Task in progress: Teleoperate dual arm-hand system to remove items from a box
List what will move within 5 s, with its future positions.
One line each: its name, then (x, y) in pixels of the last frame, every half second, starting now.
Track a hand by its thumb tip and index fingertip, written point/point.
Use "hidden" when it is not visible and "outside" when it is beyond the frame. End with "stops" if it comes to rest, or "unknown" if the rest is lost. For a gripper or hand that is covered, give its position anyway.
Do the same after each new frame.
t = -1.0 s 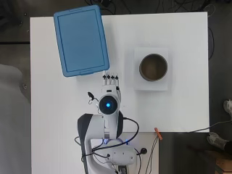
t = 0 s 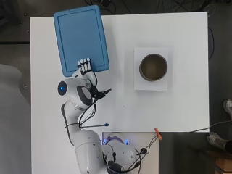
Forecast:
blue plastic lid: (82, 41) (80, 40) (79, 37) (80, 31) (39, 67) (47, 109) (73, 127) stops
five-fingered robot hand: (75, 73)/(79, 62) (76, 69)/(78, 61) (76, 64)/(75, 58) (70, 54)/(67, 47) (36, 79)/(26, 77) (45, 127)/(37, 129) (55, 115)/(51, 95) (68, 70)/(67, 58) (75, 57)/(77, 46) (80, 49)/(83, 39) (88, 57)/(92, 47)

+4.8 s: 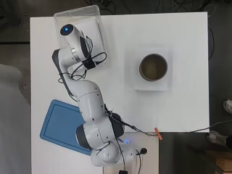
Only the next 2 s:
red and white snack packet: hidden hidden (166, 66) (160, 66) (153, 65)
five-fingered robot hand: (80, 49)/(83, 39) (101, 70)/(106, 58) (152, 69)/(158, 60) (155, 68)/(164, 55) (146, 66)/(159, 49)

